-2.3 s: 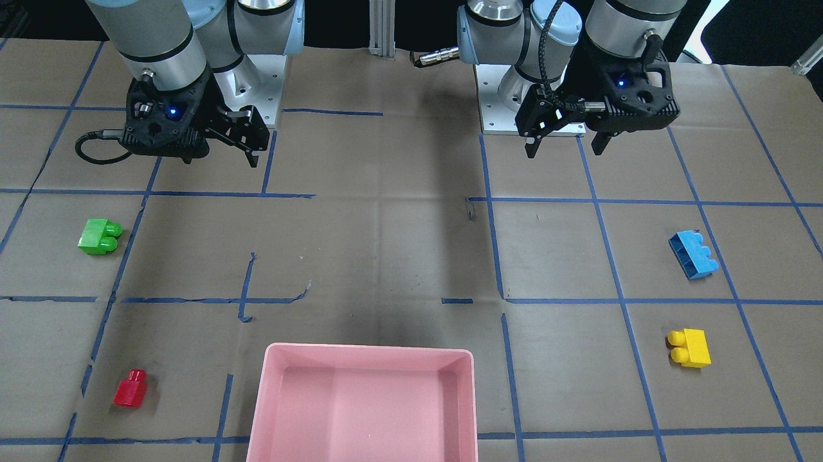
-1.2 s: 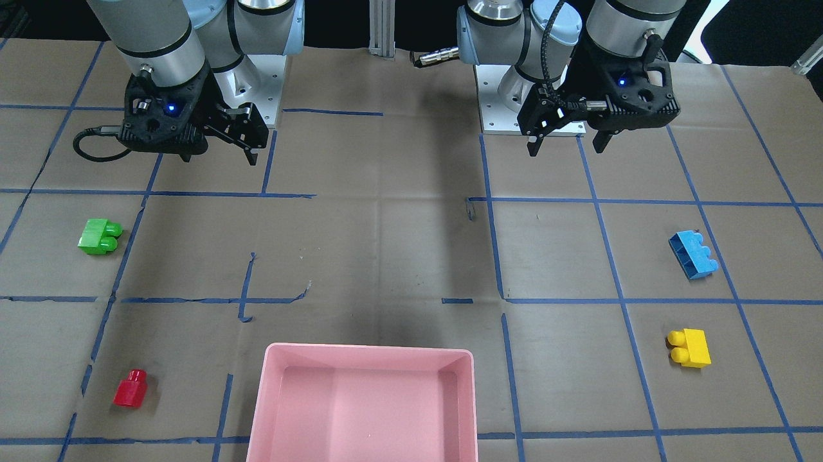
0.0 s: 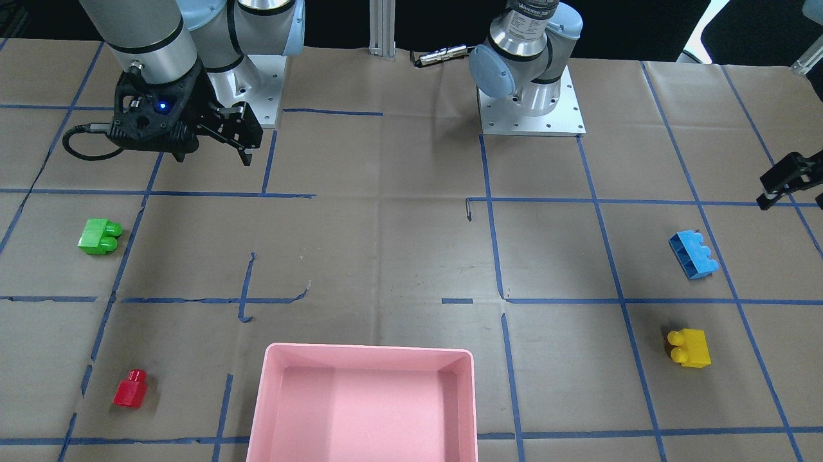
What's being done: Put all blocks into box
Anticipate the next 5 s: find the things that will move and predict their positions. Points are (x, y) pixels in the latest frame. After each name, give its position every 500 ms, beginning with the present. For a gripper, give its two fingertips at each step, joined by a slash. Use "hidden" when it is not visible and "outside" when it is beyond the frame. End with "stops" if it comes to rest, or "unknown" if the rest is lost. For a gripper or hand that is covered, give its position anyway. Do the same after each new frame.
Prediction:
green block: (99, 236) (99, 236) (99, 236) (99, 236) (99, 236) (99, 236) (99, 236) (97, 237) (95, 237) (84, 237) (50, 235)
blue block: (693, 254) (693, 254) (693, 254) (693, 254) (693, 254) (693, 254) (695, 254) (700, 249) (707, 242) (711, 243) (709, 261)
robot's left gripper: (811, 206)/(758, 207) (795, 215)/(747, 217) (760, 223)/(717, 226) (750, 252)/(709, 255) (728, 268)/(690, 271) (723, 267)/(685, 270) (715, 262)/(678, 265) (707, 262)/(679, 264) (707, 256)/(682, 257) (741, 250)/(712, 250) (762, 271)/(725, 268)
robot's right gripper: (247, 162)/(186, 159) (202, 162)/(139, 164) (97, 173)/(31, 174) (65, 206)/(4, 200) (94, 224)/(41, 219) (109, 234)/(59, 234) (118, 234)/(69, 235) (122, 240)/(75, 240) (121, 240)/(79, 241) (112, 237)/(81, 237) (77, 231)/(40, 231)

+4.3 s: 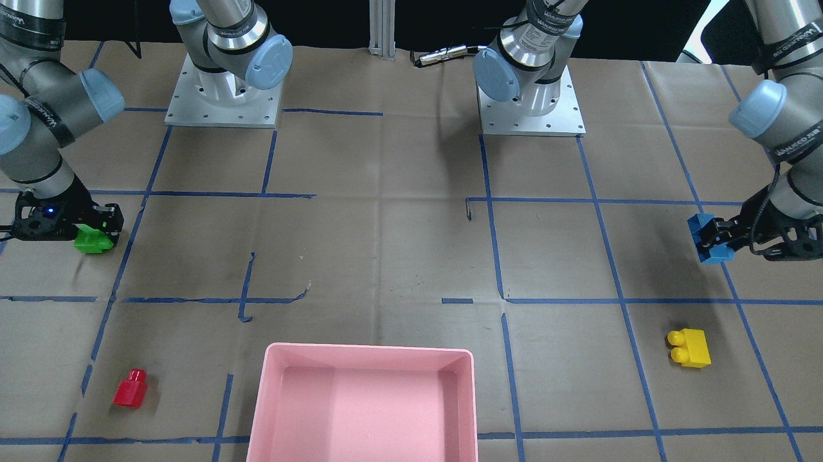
green block: (94, 237) (60, 235) (58, 246) (149, 293) (239, 340) (303, 378) (341, 387) (374, 388) (396, 389) stops
blue block: (711, 237) (710, 255) (679, 282) (566, 335) (453, 387) (422, 410) stops
robot's left gripper: (726, 250)/(699, 250) (766, 261)/(731, 259) (699, 302)/(657, 299) (554, 368)/(509, 366) (465, 411)/(425, 409) (454, 416)/(408, 413) (522, 415)/(455, 416) (638, 403)/(570, 407) (767, 369)/(704, 371) (801, 330)/(742, 323) (761, 335)/(709, 331)
robot's right gripper: (116, 239)/(84, 239) (89, 230)/(55, 230) (74, 241)/(31, 241) (175, 269)/(134, 279) (270, 329)/(230, 349) (333, 371)/(295, 396) (355, 365)/(301, 401) (315, 356)/(256, 391) (192, 325)/(122, 346) (143, 333)/(76, 333) (150, 384)/(90, 381)

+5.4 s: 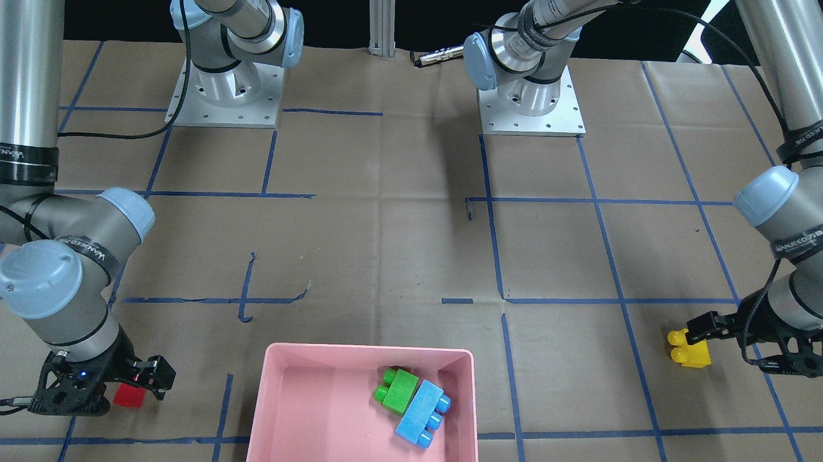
red block: (130, 389) (129, 390) (128, 391) (132, 390) (154, 382) (192, 377) (327, 398) (345, 410) (351, 413) stops
yellow block: (689, 348) (690, 348) (690, 349) (697, 347) (725, 337) (752, 329) (757, 334) (651, 364) (538, 389) (464, 402) (413, 411)
robot's left gripper: (736, 341)/(688, 338) (715, 343)/(670, 340) (700, 345)/(658, 342) (696, 347)/(667, 345) (710, 347)/(680, 346) (758, 323)/(723, 321) (761, 325)/(722, 325) (657, 352)/(617, 356) (548, 379)/(508, 385) (465, 390)/(427, 398) (427, 398)/(391, 406)
robot's right gripper: (160, 394)/(104, 393) (158, 391)/(104, 389) (153, 390)/(111, 388) (140, 393)/(120, 392) (124, 381)/(101, 380) (214, 375)/(191, 374) (344, 393)/(322, 392) (376, 390)/(330, 389) (343, 377)/(286, 381) (252, 283)/(189, 290) (251, 175)/(186, 179)

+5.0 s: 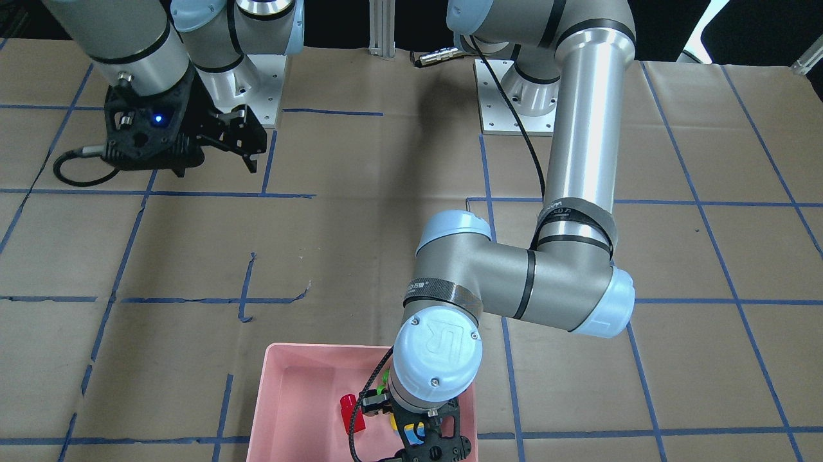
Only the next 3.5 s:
robot's left gripper: (425, 398)/(388, 407) (429, 393)/(369, 404) (520, 342)/(455, 345) (593, 253)/(527, 251) (588, 200)/(525, 195) (585, 190)/(523, 185) stops
robot's right gripper: (254, 169)/(189, 173) (266, 134)/(205, 138) (266, 132)/(205, 136) (265, 132)/(204, 137) (264, 133)/(202, 137) (256, 135)/(194, 137) (255, 143)/(193, 145) (255, 147)/(192, 149)

